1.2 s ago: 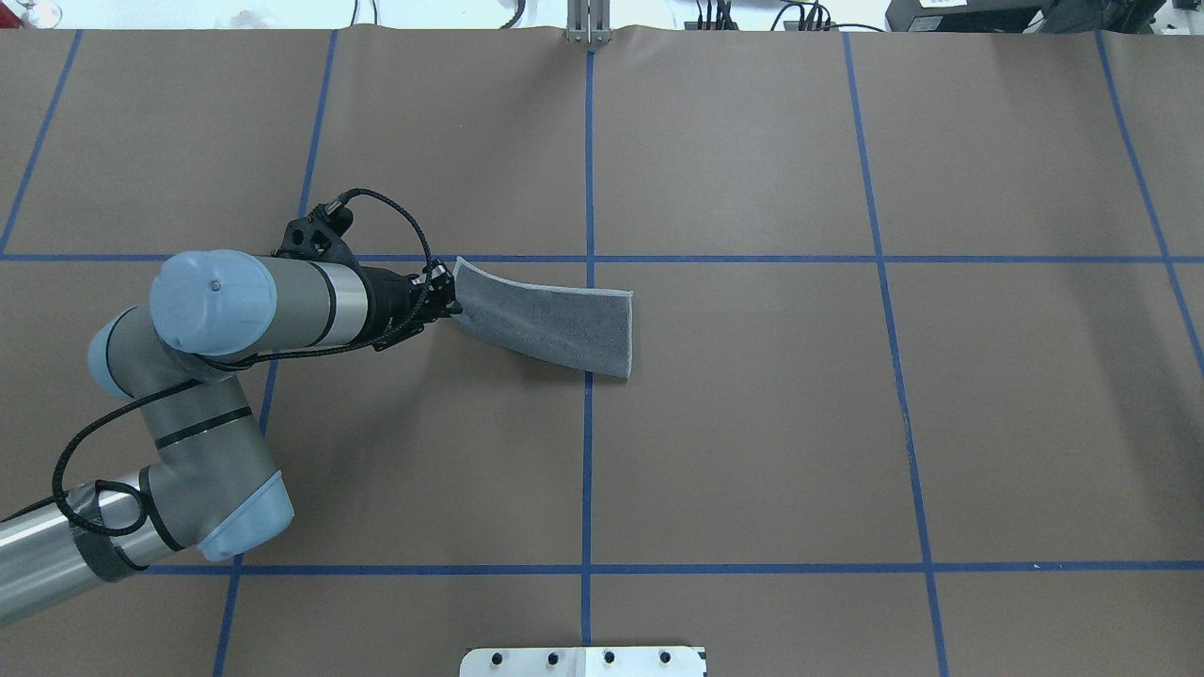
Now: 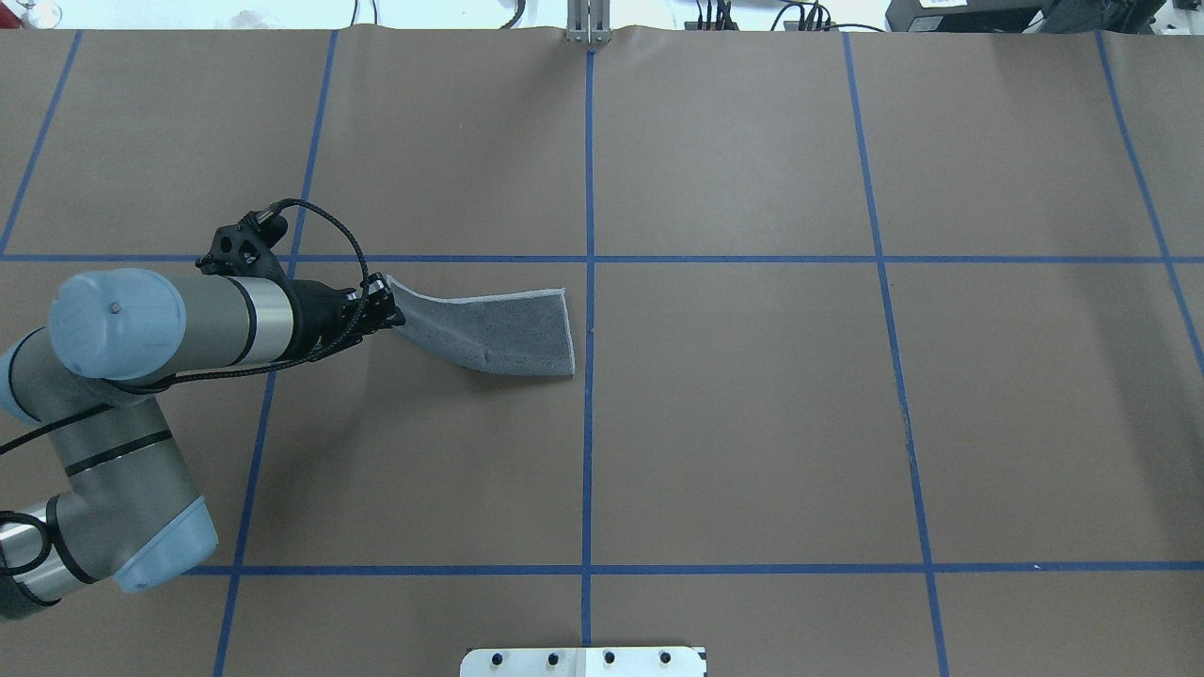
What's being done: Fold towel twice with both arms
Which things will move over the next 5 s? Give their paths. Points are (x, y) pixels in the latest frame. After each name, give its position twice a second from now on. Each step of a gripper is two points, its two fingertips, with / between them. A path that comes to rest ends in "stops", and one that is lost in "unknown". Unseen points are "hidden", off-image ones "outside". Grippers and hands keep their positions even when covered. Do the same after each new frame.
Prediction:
gray towel with pink inner side: (487, 329) (510, 338) (534, 344) (546, 340) stops
robot's left gripper: (399, 318)/(399, 317) (443, 320)/(444, 319) (510, 330)/(511, 329) (573, 326)/(574, 325) (580, 307)/(581, 307) (565, 299)/(566, 298) (557, 308)/(590, 286) (516, 306)/(582, 277) (297, 252)/(371, 255) (8, 201)/(85, 220) outside

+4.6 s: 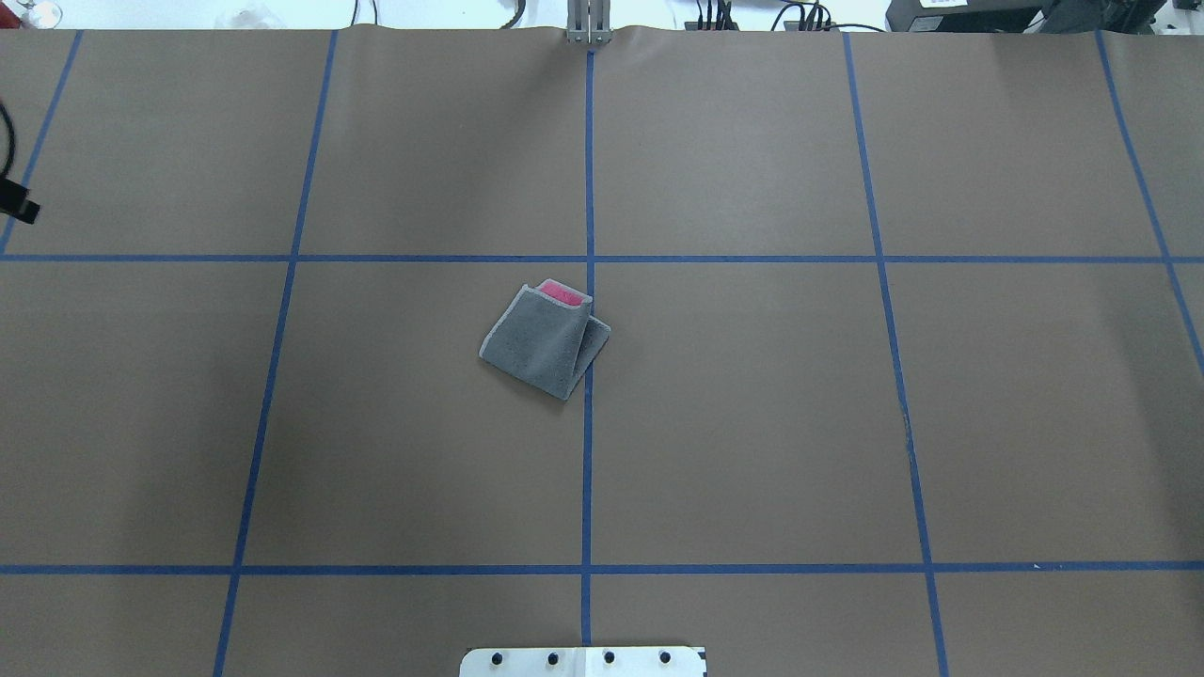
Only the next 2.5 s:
robot's left gripper: outside/(33, 220) outside outside outside outside outside

